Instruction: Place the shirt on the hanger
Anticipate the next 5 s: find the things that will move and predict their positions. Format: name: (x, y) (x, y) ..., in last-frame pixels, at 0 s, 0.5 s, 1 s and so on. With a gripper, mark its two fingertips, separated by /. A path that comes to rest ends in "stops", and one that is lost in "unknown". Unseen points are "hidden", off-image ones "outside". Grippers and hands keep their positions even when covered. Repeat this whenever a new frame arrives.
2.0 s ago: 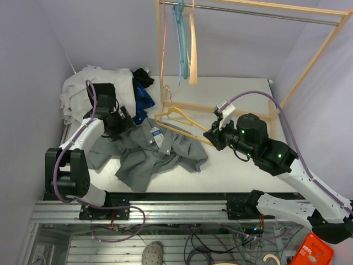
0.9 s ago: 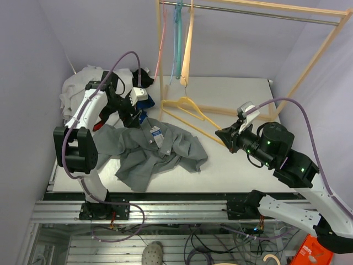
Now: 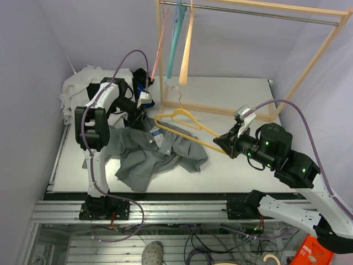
yellow plastic hanger: (187, 126) (185, 129) (186, 125) (183, 123) (178, 125) (172, 126) (176, 140) (186, 123) (184, 125) (184, 131) (184, 134)
robot's left gripper: (148, 120)/(147, 131) (148, 126)/(148, 128) (150, 118)/(149, 120) (149, 118)/(149, 120) (148, 118)/(148, 120) (146, 117)/(145, 119) (143, 105)/(143, 108) (135, 134)/(134, 146) (135, 127)/(137, 136) (136, 130)/(139, 136) (140, 132)/(142, 136)
robot's right gripper: (214, 139)/(215, 138) (213, 141)/(214, 140) (216, 137)/(217, 137) (215, 135)/(216, 134) (210, 131)/(210, 130) (203, 138)/(204, 137) (205, 145)/(206, 144) (221, 129)/(222, 128) (220, 138)/(221, 137) (220, 141)/(221, 140) (220, 142)/(221, 140)

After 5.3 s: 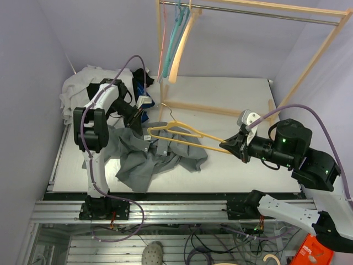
yellow plastic hanger: (184, 135) (179, 133) (174, 127) (172, 126) (165, 132) (171, 119) (166, 119) (165, 120) (164, 118) (160, 122) (156, 131)
grey collared shirt: (146, 152) (146, 151) (146, 151) (146, 151) (146, 150) (146, 146) (143, 145) (140, 144) (134, 144) (132, 146) (130, 152)
robot's left gripper: (143, 134)/(143, 134) (145, 124)/(145, 124) (145, 124)/(145, 124) (145, 122)/(145, 122) (148, 121)/(148, 121) (152, 109)/(152, 109) (151, 106)/(151, 106) (153, 105)/(153, 105) (149, 106)/(150, 108) (142, 95)/(146, 108) (136, 88)/(141, 107)
robot's right gripper: (220, 143)/(220, 142) (214, 141)/(215, 140) (208, 134)/(209, 133) (207, 133)/(207, 132) (200, 137)/(200, 136) (201, 127)/(202, 126) (193, 128)/(194, 127) (192, 131)/(192, 131) (184, 129)/(185, 128) (182, 133)/(182, 132) (179, 137)/(180, 136)

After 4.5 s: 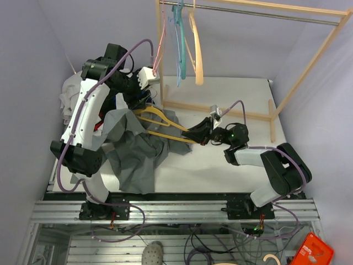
yellow plastic hanger: (160, 123) (156, 131) (154, 129) (153, 128) (152, 129) (151, 131) (150, 133) (149, 133) (148, 127) (148, 124) (148, 124)
grey collared shirt: (132, 146) (130, 152) (128, 153) (128, 153) (128, 153) (128, 153) (128, 154) (128, 155) (127, 153) stops
robot's left gripper: (142, 94)/(146, 108) (134, 88)/(140, 108) (115, 116)/(122, 134) (110, 123)/(119, 141) (107, 127)/(118, 143) (99, 114)/(109, 128) (103, 121)/(111, 134) (101, 115)/(110, 129) (93, 96)/(106, 110) (97, 122)/(111, 138) (90, 126)/(105, 139)
robot's right gripper: (182, 133)/(182, 132) (179, 137)/(179, 136) (178, 135)/(178, 134) (178, 133)/(178, 133) (177, 132)/(178, 131) (176, 135)/(176, 134) (175, 136)/(175, 135) (175, 136)/(174, 136) (172, 133)/(172, 132) (172, 129)/(172, 128) (172, 129)/(172, 128)

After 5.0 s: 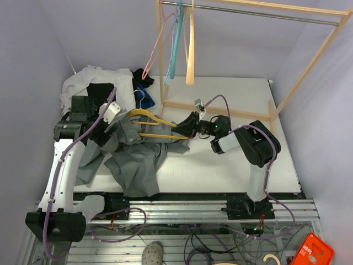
yellow plastic hanger: (148, 124) (147, 125) (144, 128) (136, 128) (130, 128) (132, 139) (133, 137) stops
grey collared shirt: (126, 151) (126, 152) (126, 152) (122, 152) (120, 153) (120, 158) stops
robot's left gripper: (89, 125)/(104, 138) (97, 133)/(97, 133) (92, 122)/(92, 122) (83, 110)/(83, 110) (85, 114)/(85, 114) (71, 93)/(89, 108) (98, 128)/(110, 137) (102, 130)/(107, 133) (97, 133)/(101, 136) (102, 135)/(104, 136) (104, 128)/(104, 128)
robot's right gripper: (172, 129)/(172, 128) (172, 130)/(172, 129) (171, 131)/(171, 131) (170, 131)/(170, 130) (156, 132)/(156, 131) (158, 139)/(158, 138) (159, 136)/(159, 136) stops

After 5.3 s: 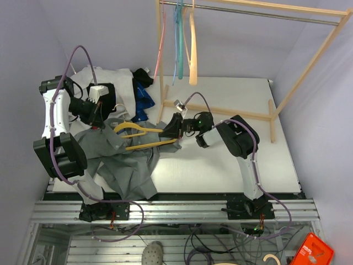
yellow plastic hanger: (132, 135) (130, 133) (129, 131) (127, 129) (126, 129) (125, 130) (127, 135) (128, 137) (126, 133) (125, 130) (125, 129)
robot's left gripper: (105, 127)/(105, 127) (110, 124)/(110, 124) (109, 121)/(109, 121) (109, 121)/(109, 121) (110, 122)/(110, 122) (110, 122)/(112, 123) (109, 125)/(113, 129) (107, 128)/(112, 135) (108, 124)/(116, 138) (102, 114)/(113, 129) (89, 116)/(101, 128)
robot's right gripper: (159, 135)/(158, 135) (154, 132)/(154, 131) (154, 130)/(153, 130) (153, 129)/(153, 129) (150, 129)/(150, 129) (149, 132)/(149, 131) (149, 135)/(149, 134) (149, 135)/(149, 135) (150, 133)/(150, 132) (150, 130)/(149, 129) (149, 130)/(149, 129)

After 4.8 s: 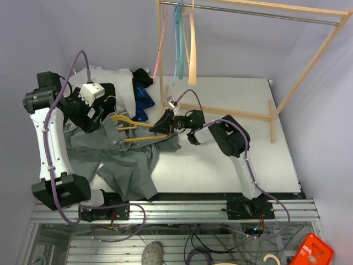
yellow plastic hanger: (125, 129) (125, 129) (125, 128) (126, 128) (130, 122) (136, 111) (142, 117) (157, 124) (158, 122) stops
grey collared shirt: (117, 154) (118, 154) (118, 154) (118, 154) (119, 151) (120, 145) (120, 147) (122, 152) (123, 151) stops
robot's left gripper: (88, 114)/(101, 127) (97, 115)/(106, 124) (102, 120)/(109, 127) (115, 122)/(118, 126) (119, 122)/(119, 122) (125, 106)/(125, 107) (130, 113)/(131, 114) (142, 122)/(142, 123) (141, 117)/(141, 118) stops
robot's right gripper: (149, 130)/(149, 129) (150, 130)/(150, 129) (150, 129)/(150, 129) (150, 129)/(150, 129) (151, 128)/(151, 126) (180, 121)/(183, 102) (193, 155)/(193, 143) (180, 146)/(178, 140) (175, 140)/(174, 137) (170, 130)/(170, 126) (167, 128)/(166, 126)

